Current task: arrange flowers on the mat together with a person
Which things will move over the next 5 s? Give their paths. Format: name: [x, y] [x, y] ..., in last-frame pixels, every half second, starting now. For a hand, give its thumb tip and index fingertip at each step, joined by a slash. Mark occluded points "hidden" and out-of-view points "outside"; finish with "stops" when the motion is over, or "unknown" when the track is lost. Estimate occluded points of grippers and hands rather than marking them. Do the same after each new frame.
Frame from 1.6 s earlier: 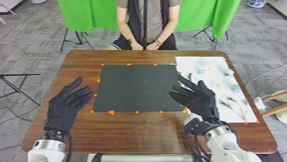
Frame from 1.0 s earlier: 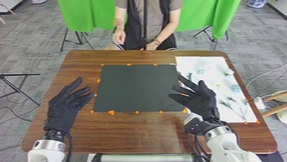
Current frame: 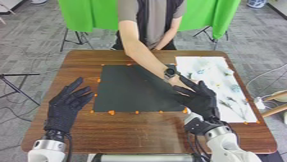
olive green branching sprig: [234, 107] [234, 107] [234, 107] [234, 107] [234, 107] [234, 107] [234, 107] [234, 107] [234, 107] [234, 107] [224, 103]
right black-gloved robot hand: [201, 81]/[180, 77] [201, 81]/[180, 76] [201, 80]/[180, 75] [200, 80]/[180, 75] [204, 79]/[187, 73] [227, 86]/[214, 75] [245, 92]/[230, 86] [261, 96]/[244, 100] [257, 105]/[242, 109] [247, 109]/[236, 111] [230, 106]/[225, 107]
human hand, with watch on the left: [188, 90]/[194, 92] [163, 90]/[168, 92] [138, 91]/[143, 92] [113, 91]/[118, 91] [124, 41]/[124, 46] [138, 44]/[137, 48] [140, 47]/[139, 50] stops

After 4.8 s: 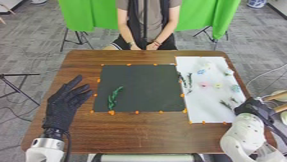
olive green branching sprig: [235, 108] [208, 97] [181, 87] [152, 84] [137, 96] [133, 99] [133, 101] stops
left black-gloved robot hand: [65, 84]/[81, 76] [63, 84]/[80, 76] [62, 83]/[78, 75] [62, 78]/[80, 69] [63, 71]/[82, 61] [63, 70]/[83, 60] [62, 72]/[81, 62] stops
right black-gloved robot hand: [240, 111]/[235, 111] [215, 98]/[210, 100] [191, 86]/[186, 89] [160, 81]/[154, 82] [143, 93]/[137, 94] [137, 92]/[131, 94] [140, 81]/[129, 86] [143, 70]/[128, 77] [138, 80]/[126, 88] [133, 91]/[124, 98] [130, 94]/[122, 101]

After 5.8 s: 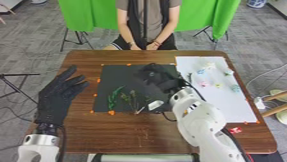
dark green forked sprig: [185, 82] [185, 82] [185, 82] [184, 82] [181, 80] [161, 97] stops
left black-gloved robot hand: [57, 76]/[75, 67] [54, 81]/[72, 71] [51, 85]/[69, 75] [48, 88]/[67, 78] [48, 88]/[68, 76] [48, 87]/[67, 76] [49, 86]/[68, 75] [50, 85]/[69, 74] [52, 84]/[70, 74] stops
right black-gloved robot hand: [150, 65]/[135, 74] [171, 71]/[154, 75] [192, 77]/[172, 77] [209, 81]/[187, 78] [209, 81]/[187, 78] [208, 81]/[186, 78] [207, 82]/[187, 78] [209, 82]/[196, 80] [202, 79]/[196, 85] [201, 81]/[196, 85] [201, 84]/[197, 86]
human hand, with watch on the left: [140, 48]/[139, 50] [150, 54]/[152, 56] [161, 60]/[164, 61] [170, 67]/[175, 68] [175, 81]/[178, 82] [156, 98]/[159, 100] [148, 66]/[151, 68] [142, 47]/[140, 50] stops

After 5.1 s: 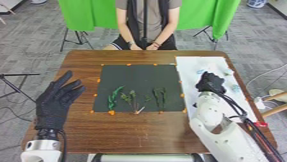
pink flower: hidden hidden [102, 90] [104, 94] [106, 96] stops
pale yellow flower: hidden hidden [218, 86] [218, 86] [218, 86] [218, 86] [218, 86] [218, 86] [218, 86] [193, 77] [169, 68]
left black-gloved robot hand: [52, 82]/[70, 72] [51, 75]/[72, 63] [50, 68]/[73, 54] [51, 65]/[74, 50] [49, 67]/[72, 52] [42, 74]/[64, 59] [30, 81]/[51, 67] [28, 84]/[50, 68] [25, 86]/[46, 71] [26, 87]/[48, 72] [28, 87]/[49, 72]
right black-gloved robot hand: [200, 84]/[197, 86] [160, 85]/[156, 87] [119, 86]/[115, 87] [104, 90]/[98, 89] [114, 81]/[104, 85] [148, 70]/[133, 72] [186, 73]/[167, 67] [183, 76]/[162, 74] [185, 76]/[164, 73] [186, 76]/[166, 74] [187, 76]/[169, 75]
human hand, with watch on the left: [141, 48]/[140, 50] [141, 48]/[140, 50] [141, 48]/[140, 50] [141, 48]/[140, 50] [141, 48]/[140, 50] [141, 48]/[140, 50] [141, 48]/[140, 50] [143, 47]/[141, 50] [164, 43]/[167, 47] [164, 55]/[168, 58] [165, 68]/[169, 69]

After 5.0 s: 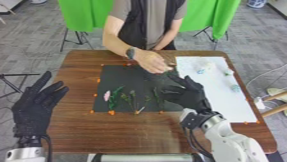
pale yellow flower: [169, 68] [136, 77] [117, 81] stops
round pale teal flower: [235, 88] [235, 88] [235, 88] [235, 88] hidden [235, 88] hidden [209, 76] [170, 76] [135, 82] [129, 89]
left black-gloved robot hand: [28, 87]/[49, 72] [30, 88]/[51, 72] [32, 88]/[52, 72] [34, 87]/[54, 72] [35, 86]/[56, 72] [36, 85]/[57, 70] [37, 83]/[57, 69] [38, 81]/[59, 66] [41, 77]/[64, 58] [43, 74]/[67, 53] [44, 73]/[68, 53]
right black-gloved robot hand: [187, 76]/[169, 75] [190, 76]/[172, 74] [201, 77]/[182, 72] [223, 76]/[207, 70] [242, 73]/[230, 73] [239, 79]/[231, 82] [234, 86]/[229, 89] [220, 79]/[216, 81] [173, 73]/[169, 75] [138, 79]/[135, 81] [133, 84]/[129, 86]
human hand, with watch on the left: [165, 68]/[169, 69] [138, 51]/[139, 55] [130, 43]/[129, 48] [143, 47]/[141, 50] stops

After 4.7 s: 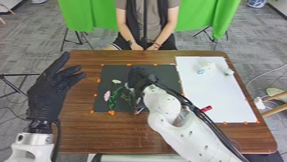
small blue flower: [201, 72] [201, 72] [201, 72] hidden [201, 72] [201, 72] [201, 72] [162, 74] [142, 90] stops
left black-gloved robot hand: [44, 73]/[67, 53] [44, 73]/[68, 53] [47, 74]/[69, 56] [43, 81]/[61, 64] [38, 85]/[55, 68] [39, 86]/[56, 70] [39, 87]/[57, 71] stops
right black-gloved robot hand: [132, 83]/[128, 86] [133, 84]/[129, 86] [136, 72]/[128, 81] [188, 63]/[175, 60] [219, 65]/[206, 60] [225, 72]/[212, 67] [225, 72]/[211, 68] [224, 72]/[211, 67] [234, 72]/[216, 63] [223, 78]/[209, 72] [225, 72]/[208, 64]
human hand, with watch on the left: [143, 47]/[141, 50] [143, 47]/[141, 50] [143, 47]/[141, 50] [143, 47]/[141, 50] [141, 43]/[140, 47] [156, 48]/[158, 51] [203, 72]/[208, 72] [159, 73]/[163, 73] [137, 73]/[141, 78] [137, 43]/[135, 47] [143, 47]/[141, 50]

